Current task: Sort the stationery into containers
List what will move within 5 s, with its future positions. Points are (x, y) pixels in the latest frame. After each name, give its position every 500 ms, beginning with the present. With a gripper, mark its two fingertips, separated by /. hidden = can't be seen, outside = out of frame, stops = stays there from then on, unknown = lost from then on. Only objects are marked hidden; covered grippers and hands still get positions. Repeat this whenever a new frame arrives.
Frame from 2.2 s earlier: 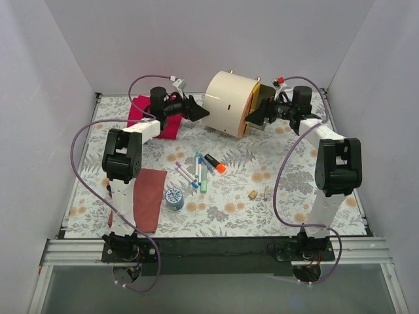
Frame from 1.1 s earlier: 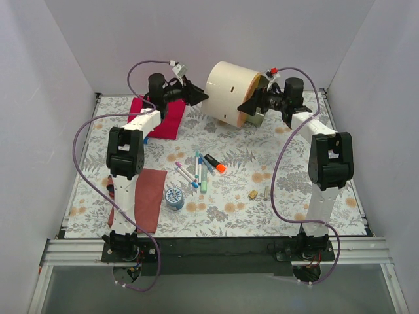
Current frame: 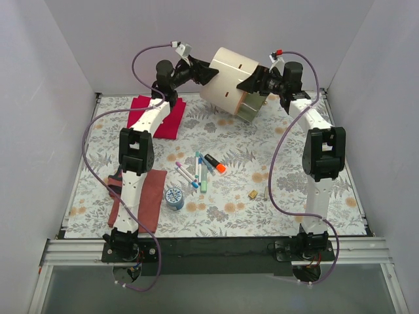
robot's left gripper: (212, 65)/(220, 71) (211, 60)/(225, 66) (215, 63)/(230, 69) (201, 76)/(215, 81) (204, 87)/(205, 88) (201, 90)/(202, 90) (199, 95)/(200, 95) (196, 98)/(197, 98) (190, 100)/(201, 104) (192, 103)/(202, 107) (192, 103)/(202, 108)
robot's right gripper: (237, 85)/(247, 87) (237, 78)/(248, 81) (249, 58)/(264, 58) (278, 66)/(290, 63) (269, 74)/(274, 71) (267, 94)/(272, 90) (259, 103)/(263, 98) (241, 121)/(244, 116) (244, 117)/(252, 104) (263, 100)/(269, 82) (262, 108)/(263, 91)

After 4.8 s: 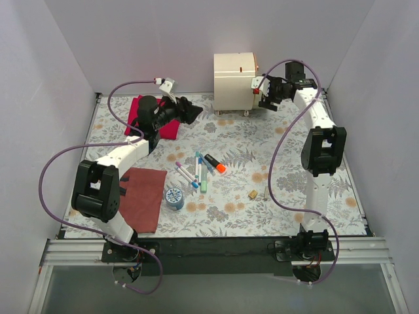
cream round drawer organizer: (237, 83) (237, 83) (237, 83) (238, 83) (235, 88) (234, 92) stops
robot's left gripper: (192, 103)/(202, 108) (191, 103)/(202, 109) (192, 106)/(203, 111) (192, 107)/(202, 112) (193, 107)/(203, 112) (195, 108)/(205, 113) (199, 112)/(200, 112) (205, 116)/(206, 116) (212, 111)/(213, 111) (213, 109)/(214, 110) (200, 113)/(201, 113)
robot's right gripper: (262, 106)/(264, 89) (260, 111)/(262, 95) (259, 108)/(260, 100) (260, 110)/(260, 110) (258, 116)/(258, 116) (245, 132)/(247, 122) (250, 128)/(257, 110) (277, 92)/(287, 84) (274, 86)/(286, 80) (268, 92)/(278, 86) (255, 107)/(263, 102)

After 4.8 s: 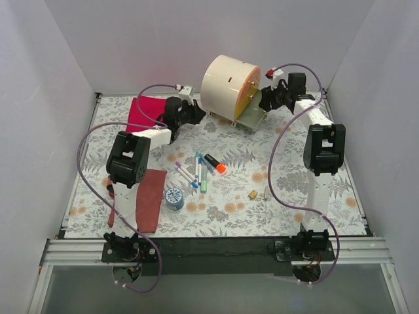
robot's left gripper: (204, 112)/(205, 113) (196, 112)/(197, 112) (187, 110)/(188, 111) (181, 117)/(186, 117) (164, 125)/(179, 126) (158, 131)/(174, 137) (123, 140)/(142, 138) (122, 143)/(141, 141) (123, 141)/(140, 139) stops
robot's right gripper: (259, 105)/(268, 100) (256, 106)/(265, 100) (230, 122)/(237, 114) (220, 130)/(228, 121) (231, 140)/(243, 123) (241, 168)/(249, 148) (222, 175)/(219, 153) (203, 165)/(206, 147) (207, 159)/(214, 146) (215, 166)/(222, 154) (215, 167)/(222, 158)

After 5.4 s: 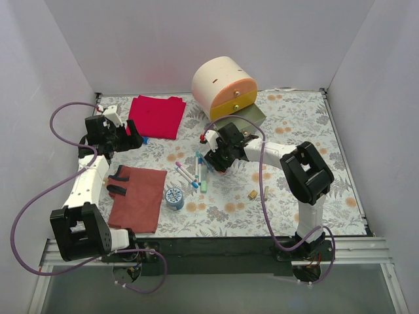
black highlighter with orange cap: (215, 164) (215, 165) hidden hidden hidden (235, 124) hidden (236, 124) stops
pale green highlighter: (204, 179) (204, 179) (204, 179) (204, 179) (204, 179) (204, 179) (204, 179) (204, 179) (206, 178) (210, 178) (215, 178)
white marker with teal cap: (197, 165) (193, 165) (193, 165) (193, 165) (193, 165) (193, 165) (193, 165) (193, 165) (193, 165) (189, 165) (181, 166)
robot's right gripper: (216, 169)/(221, 162) (219, 169)/(221, 165) (237, 133)/(238, 128) (247, 121)/(248, 116) (246, 120)/(246, 113) (239, 118)/(244, 105) (207, 158)/(212, 151) (198, 177)/(206, 172) (202, 184)/(211, 180) (206, 182)/(209, 180) (228, 164)/(228, 164)

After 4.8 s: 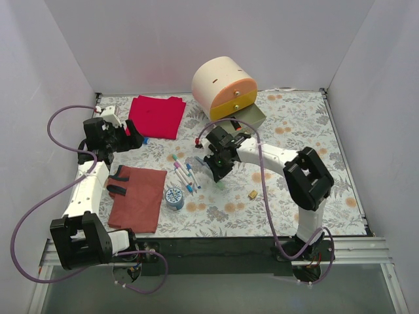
robot's right gripper: (217, 179)/(217, 178) (240, 131)/(240, 130) (244, 116)/(244, 116) (243, 122)/(244, 111) (225, 113)/(231, 102) (203, 154)/(208, 147) (204, 164)/(210, 156) (205, 164)/(208, 160) (208, 156)/(208, 156) (238, 116)/(238, 116) (239, 121)/(238, 111)

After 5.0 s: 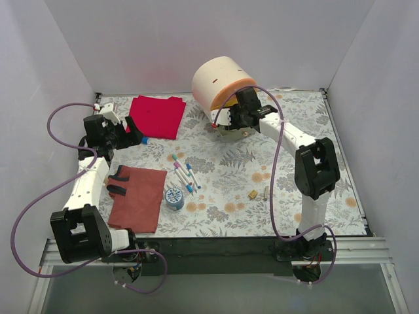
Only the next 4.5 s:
robot's left gripper: (125, 138)/(142, 134) (124, 138)/(141, 134) (119, 140)/(137, 133) (117, 141)/(136, 134) (117, 141)/(135, 134) (117, 142)/(136, 136) (120, 140)/(138, 134) stops
robot's right gripper: (238, 121)/(237, 112) (231, 114)/(236, 96) (191, 164)/(205, 152) (194, 174)/(206, 163) (192, 181)/(202, 171) (197, 176)/(197, 176) (226, 126)/(226, 126) (240, 119)/(240, 119) (234, 121)/(238, 103) (191, 157)/(199, 150)

